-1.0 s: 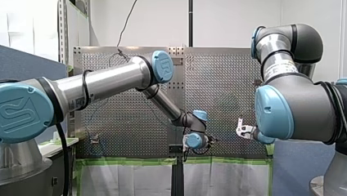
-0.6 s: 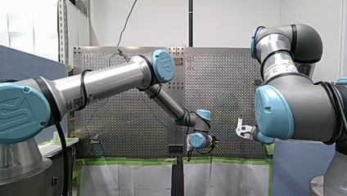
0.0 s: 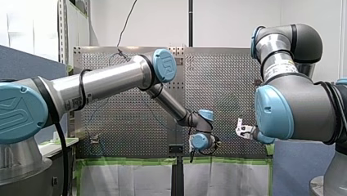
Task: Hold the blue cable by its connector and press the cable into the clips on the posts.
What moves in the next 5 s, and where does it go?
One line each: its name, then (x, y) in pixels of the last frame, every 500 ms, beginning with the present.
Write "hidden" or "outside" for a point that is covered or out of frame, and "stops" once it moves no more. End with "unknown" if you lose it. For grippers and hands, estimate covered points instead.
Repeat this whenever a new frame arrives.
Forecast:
robot's left gripper: (216, 142) (216, 144) (217, 133) (206, 124) (201, 117) (195, 111) (189, 104) (182, 100) (173, 93) (165, 92) (157, 101)
robot's right gripper: (246, 131) (246, 131) (245, 131) (245, 132) (244, 132) (243, 132) (243, 132) (243, 133) (242, 130) (241, 118) (238, 101)

